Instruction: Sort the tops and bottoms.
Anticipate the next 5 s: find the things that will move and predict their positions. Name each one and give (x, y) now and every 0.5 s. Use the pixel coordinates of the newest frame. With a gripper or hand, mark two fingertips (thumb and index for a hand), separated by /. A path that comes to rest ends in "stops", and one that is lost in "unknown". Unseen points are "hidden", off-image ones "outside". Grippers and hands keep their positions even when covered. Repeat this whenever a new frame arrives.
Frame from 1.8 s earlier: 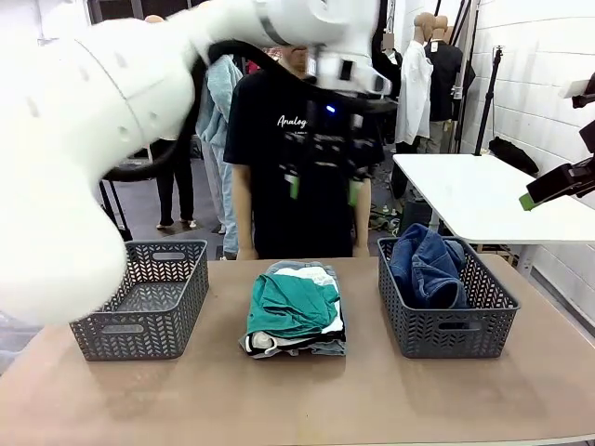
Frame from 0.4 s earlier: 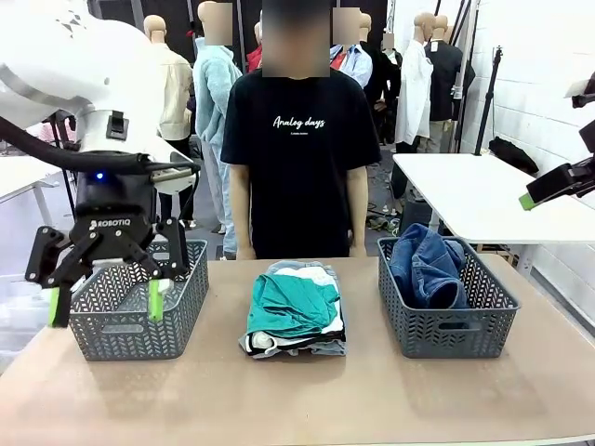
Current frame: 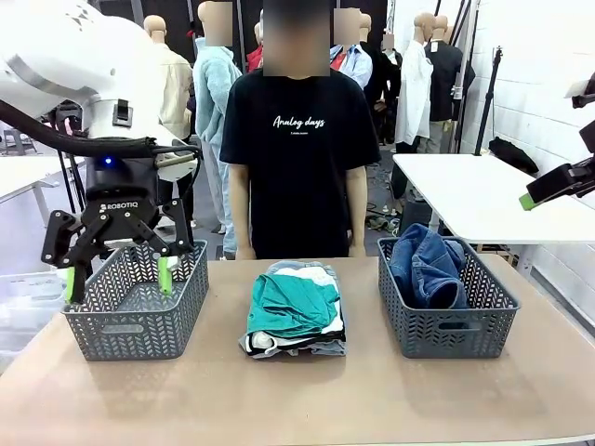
robot's left gripper: (162, 294)/(79, 304) (133, 297)/(58, 318) (71, 281)/(5, 284) (86, 268)/(30, 273) (92, 273)/(38, 276) stops
robot's right gripper: (574, 193)/(526, 204) (574, 193)/(526, 204) (574, 193)/(526, 204) (574, 193)/(526, 204) (574, 193)/(526, 204) (507, 192)/(472, 199) (395, 207)/(372, 208) (356, 219)/(331, 220) (356, 221)/(331, 222) (334, 247)/(310, 252) (311, 271)/(287, 278)

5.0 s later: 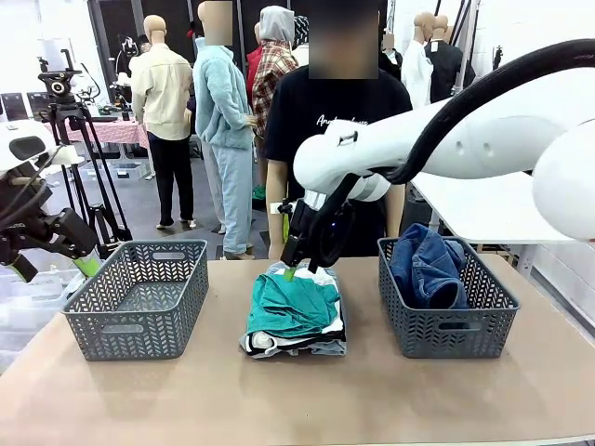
teal green shirt: (292, 306) (292, 306) (292, 306) (292, 306) (292, 306) (291, 305) (290, 304) (281, 288) (271, 263) (265, 245) (266, 246)
robot's right gripper: (311, 271)/(287, 278) (294, 277)/(269, 285) (293, 283)/(268, 293) (297, 282)/(272, 296) (298, 286)/(275, 300) (297, 292)/(284, 299) (292, 297)/(290, 298) (289, 263)/(286, 264) (279, 201)/(277, 202) stops

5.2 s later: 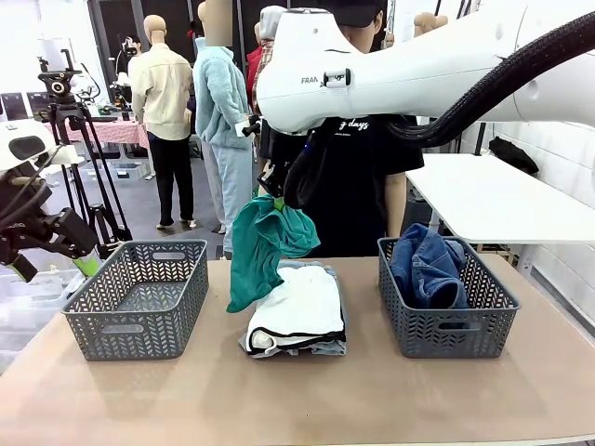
teal green shirt: (266, 246) (266, 246) (266, 246) (266, 246) (266, 246) (266, 246) (264, 245) (221, 233) (188, 218) (173, 208) (163, 222)
hand on the left: outside (167, 232)/(154, 233) (165, 223)/(154, 228) (162, 210)/(154, 222) (159, 202)/(153, 218) (157, 201)/(152, 216) (154, 196)/(150, 212) (153, 192)/(149, 207) (158, 190)/(154, 204) (197, 206)/(191, 214) (281, 257)/(272, 262)
robot's left gripper: (91, 272)/(37, 276) (91, 272)/(37, 276) (91, 272)/(37, 276) (91, 272)/(37, 276) (91, 272)/(37, 276) (43, 264)/outside outside outside stops
robot's right gripper: (281, 205)/(279, 206) (281, 205)/(279, 206) (281, 205)/(279, 206) (281, 205)/(279, 206) (281, 205)/(279, 206) (281, 205)/(278, 206) (278, 204)/(276, 205) (223, 184)/(221, 185) (191, 170)/(190, 172) (176, 155)/(175, 157) (168, 177)/(167, 179)

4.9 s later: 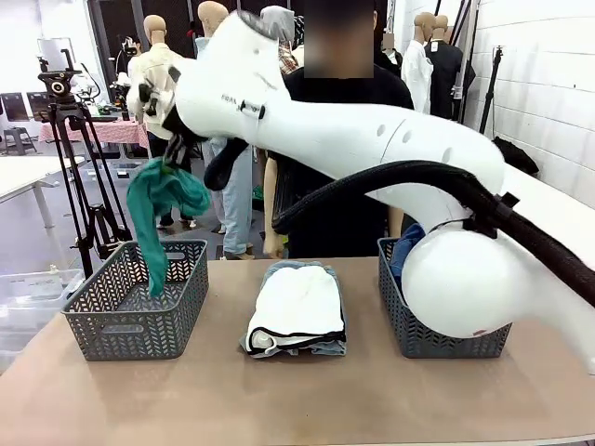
teal green shirt: (161, 213) (172, 260) (162, 269) (151, 278) (147, 289) (146, 292) stops
robot's right gripper: (166, 162)/(165, 164) (177, 224)/(176, 226) (176, 222)/(176, 224) (147, 226)/(146, 228) (156, 258)/(155, 260) (158, 246)/(147, 257) (162, 238)/(144, 256) (162, 239)/(144, 257) (162, 239)/(144, 257) (155, 213)/(136, 232) (214, 167)/(189, 179)

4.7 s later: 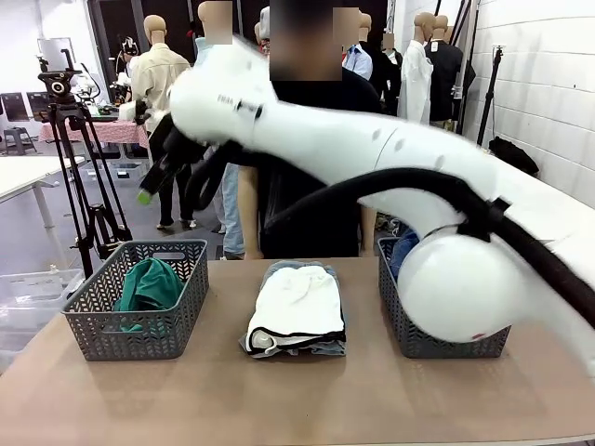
robot's left gripper: outside outside outside outside outside outside outside outside outside outside (10, 264)/outside
robot's right gripper: (164, 183)/(142, 199) (241, 170)/(215, 179) (315, 240)/(285, 244) (310, 237)/(279, 240) (327, 250)/(301, 263) (362, 266)/(327, 282) (366, 271)/(327, 277) (357, 253)/(318, 258) stops

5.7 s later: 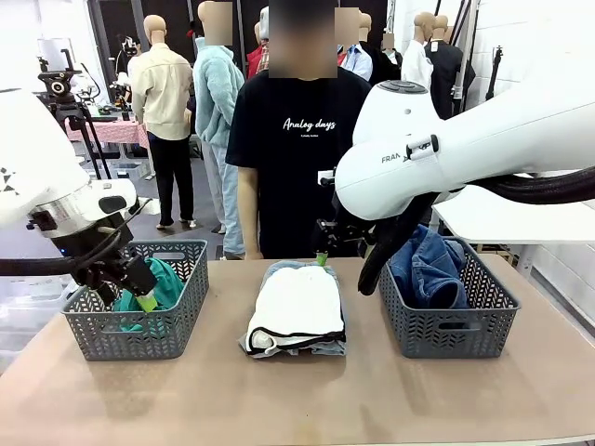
robot's left gripper: (150, 310)/(113, 303) (151, 301)/(115, 294) (226, 285)/(197, 276) (260, 285)/(235, 278) (260, 280)/(235, 272) (295, 274)/(271, 260) (307, 279)/(277, 273) (312, 296)/(281, 288) (308, 296)/(278, 286) (310, 294)/(281, 283) (304, 296)/(284, 290)
robot's right gripper: (360, 254)/(320, 260) (406, 229)/(362, 239) (452, 245)/(401, 251) (491, 257)/(434, 260) stops

